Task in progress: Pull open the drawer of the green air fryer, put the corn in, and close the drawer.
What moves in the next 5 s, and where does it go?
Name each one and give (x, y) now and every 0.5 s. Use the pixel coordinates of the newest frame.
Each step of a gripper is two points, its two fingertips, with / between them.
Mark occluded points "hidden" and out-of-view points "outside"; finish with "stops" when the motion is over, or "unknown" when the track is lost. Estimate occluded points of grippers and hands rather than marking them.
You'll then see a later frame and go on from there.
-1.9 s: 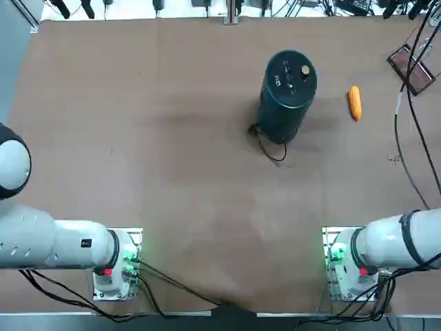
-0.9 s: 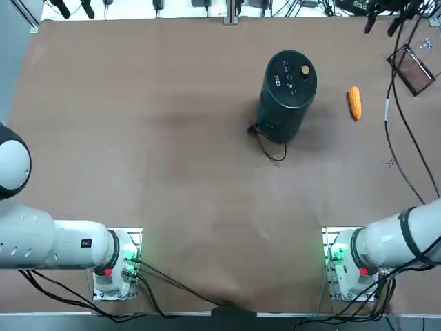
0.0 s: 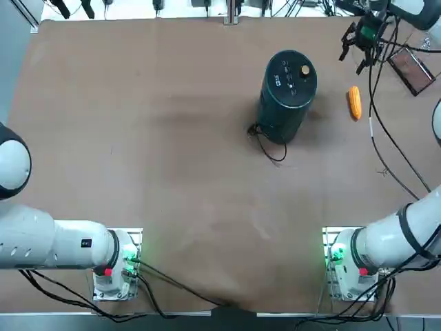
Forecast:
green air fryer drawer: (291, 110) (291, 110) (291, 110) (291, 110) (291, 110) (291, 110) (291, 110) (293, 110) (295, 109) (301, 107) (311, 103)
right gripper: (340, 60)/(358, 74) (327, 61)/(338, 79) (317, 65)/(325, 83) (314, 69)/(320, 89) (313, 74)/(319, 95) (312, 77)/(318, 99) (311, 79)/(316, 101) (313, 82)/(316, 99) (316, 85)/(318, 96) (321, 85)/(324, 93) (329, 81)/(332, 89)

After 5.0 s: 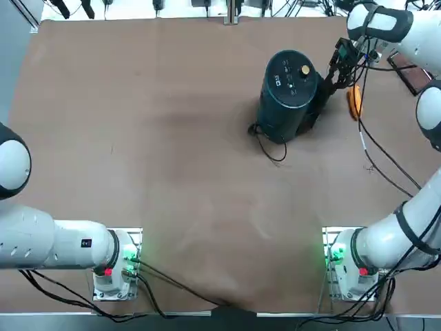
yellow corn cob: (355, 103) (355, 103) (355, 103) (355, 103) (355, 103) (355, 103) (355, 103) (356, 103) (359, 97) (362, 71) (336, 74)
right gripper: (329, 81)/(332, 89) (329, 81)/(333, 89) (330, 81)/(334, 90) (336, 76)/(343, 90) (341, 78)/(352, 92) (345, 85)/(359, 95) (350, 93)/(366, 98) (350, 98)/(364, 101) (354, 92)/(365, 94) (357, 65)/(368, 70) (332, 67)/(343, 72)

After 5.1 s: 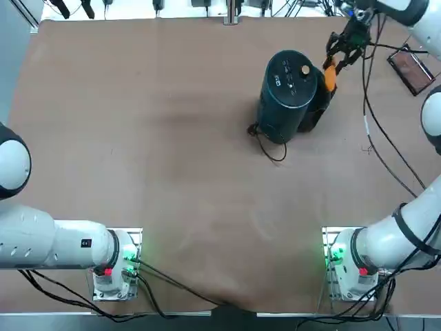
yellow corn cob: (330, 74) (322, 84) (314, 98) hidden hidden hidden hidden hidden (307, 101) stops
right gripper: (325, 68)/(336, 72) (318, 74)/(328, 79) (316, 72)/(332, 80) (331, 67)/(347, 78) (342, 63)/(356, 79) (340, 66)/(348, 84) (335, 71)/(341, 89) (331, 76)/(337, 94) (329, 81)/(336, 100) (330, 83)/(336, 101) (331, 85)/(334, 95)

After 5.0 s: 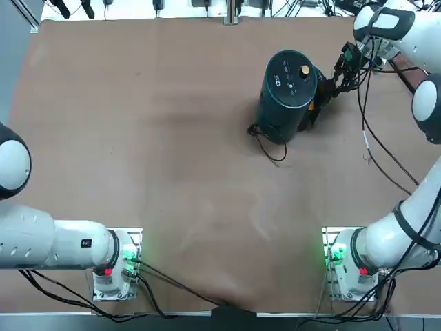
green air fryer drawer: (311, 102) (309, 103) (304, 105) (301, 106) (299, 107) (297, 108) (294, 109) stops
right gripper: (331, 85)/(334, 95) (329, 85)/(332, 95) (323, 86)/(326, 96) (319, 86)/(322, 96) (318, 86)/(321, 96) (316, 87)/(319, 97) (313, 88)/(316, 97) (312, 87)/(315, 98) (312, 84)/(316, 98) (320, 62)/(334, 78) (344, 35)/(364, 46)

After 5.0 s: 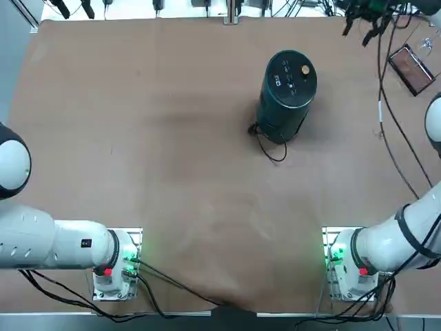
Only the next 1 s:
right gripper: (344, 35)/(364, 46) (365, 20)/(387, 25) (379, 16)/(403, 19)

